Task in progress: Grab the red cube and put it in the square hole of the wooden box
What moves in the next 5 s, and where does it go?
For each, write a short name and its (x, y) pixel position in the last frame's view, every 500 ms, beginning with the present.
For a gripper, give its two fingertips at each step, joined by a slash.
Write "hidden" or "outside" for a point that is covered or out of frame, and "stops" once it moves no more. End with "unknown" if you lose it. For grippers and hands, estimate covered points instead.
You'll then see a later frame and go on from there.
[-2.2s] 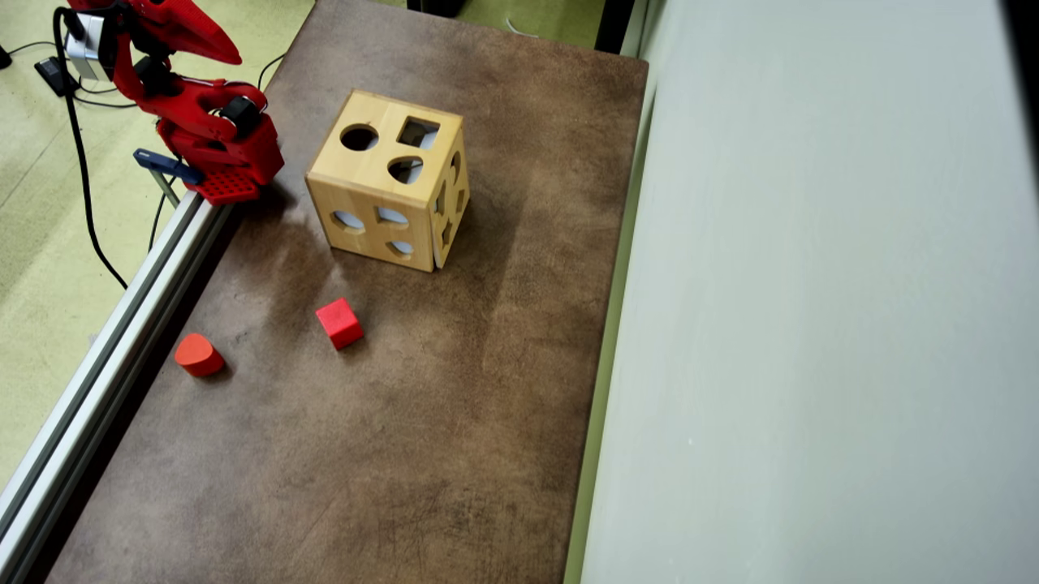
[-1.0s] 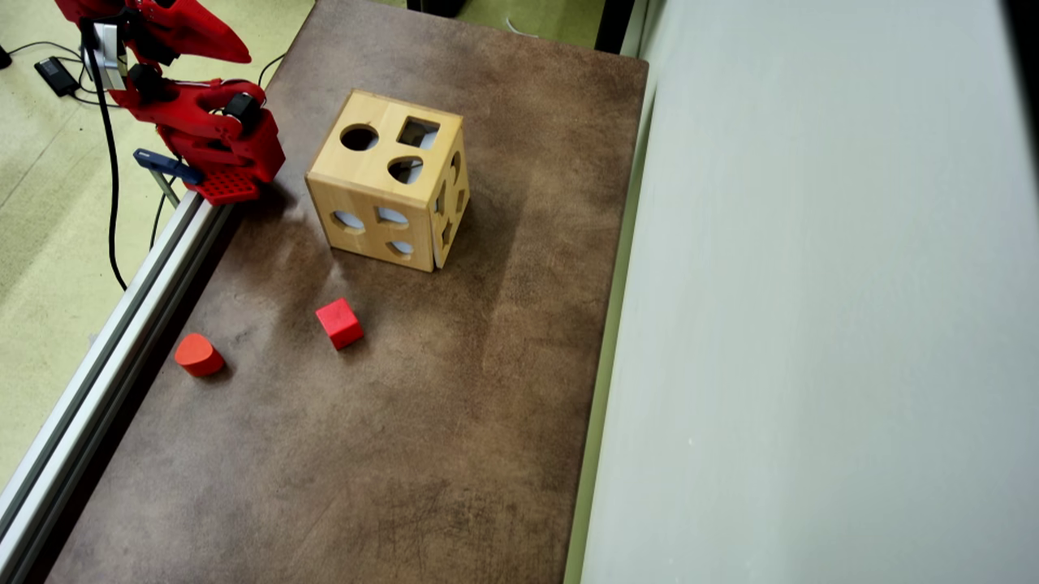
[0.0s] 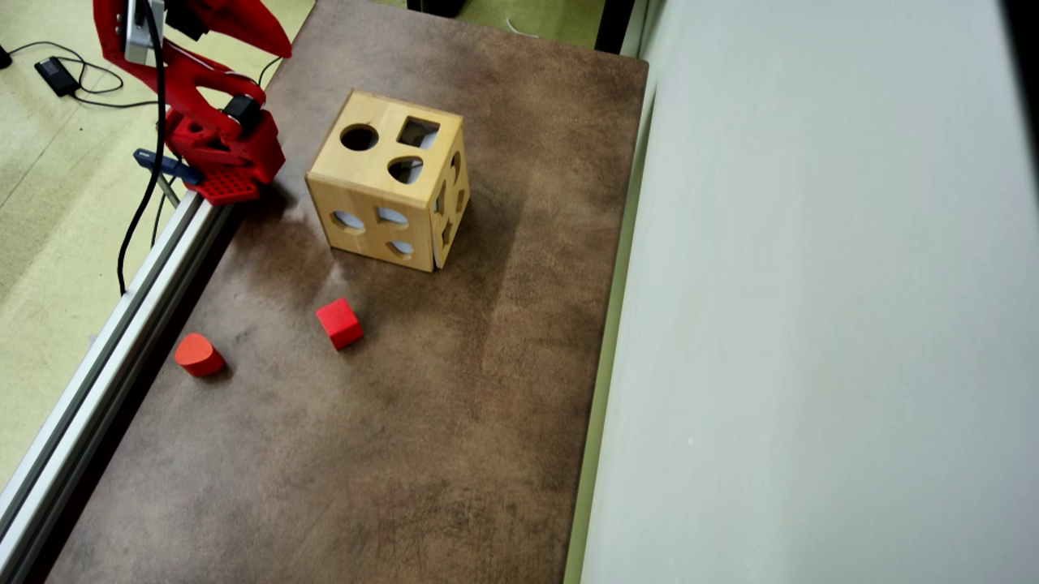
gripper: (302, 66)/(303, 65) (327, 210)/(327, 209) (341, 268)/(341, 267) (324, 299)/(324, 298) (333, 327)/(333, 326) (334, 327)/(333, 324) (318, 335)/(309, 293) (321, 333)/(311, 291) (335, 343)/(324, 302) stops

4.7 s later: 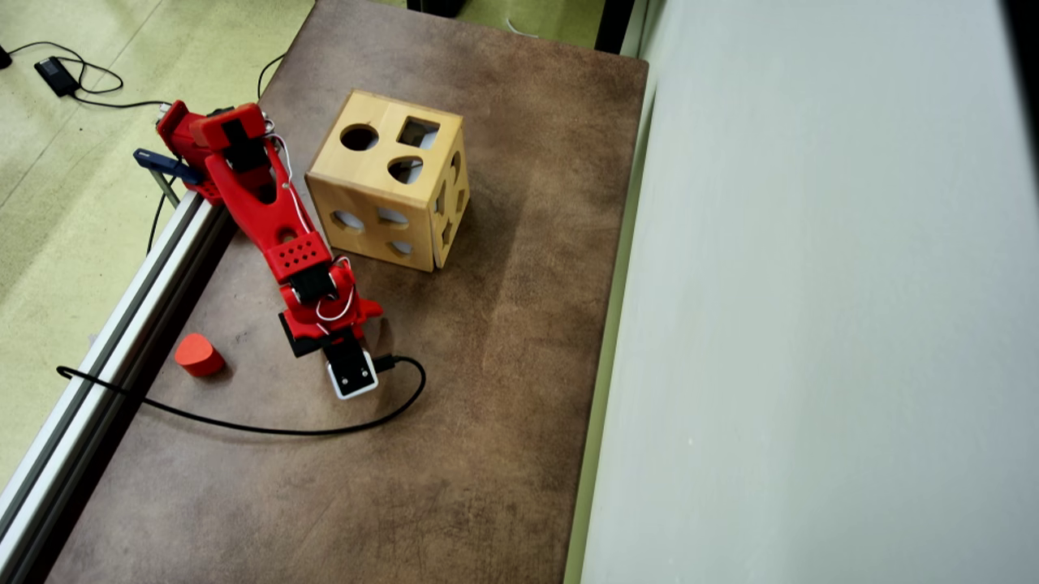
red cube: (339, 323) (339, 323) (339, 323) (331, 309) (313, 270) (333, 210) (387, 141) (399, 134) (411, 127) stops
gripper: (335, 341)/(324, 301) (335, 341)/(324, 301) (335, 342)/(329, 321) (328, 331)/(323, 311) (301, 278)/(308, 257) (315, 225)/(332, 208) (385, 143)/(398, 126) (396, 131)/(408, 115) (392, 130)/(404, 114) (397, 131)/(408, 114) (407, 130)/(415, 114)

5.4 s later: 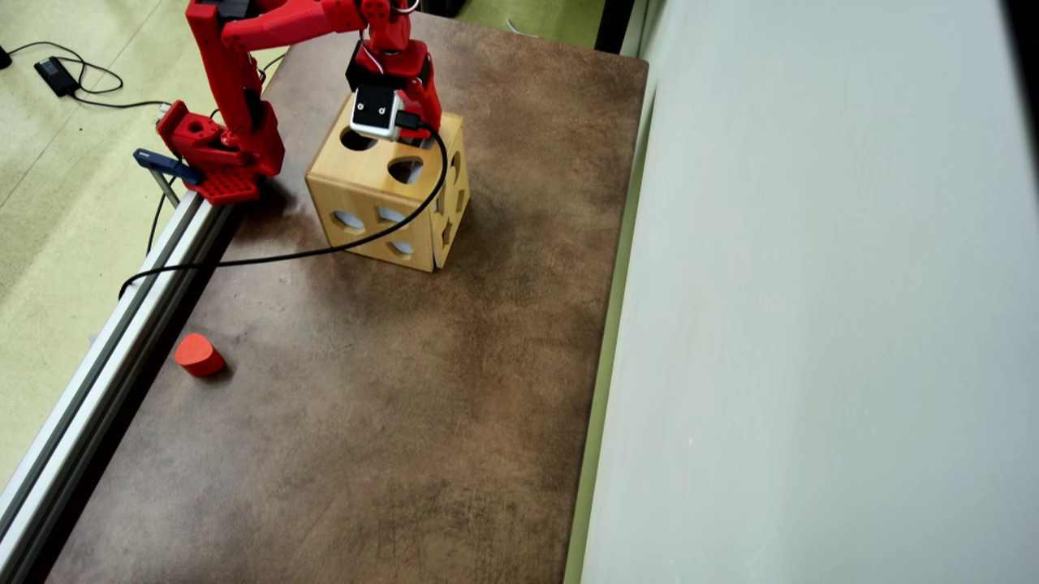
gripper: (407, 131)/(415, 114) (406, 132)/(414, 116) (395, 134)/(405, 117) (390, 132)/(400, 114) (289, 13)/outside (234, 26)/(243, 0) (242, 57)/(244, 54) (250, 68)/(250, 67) stops

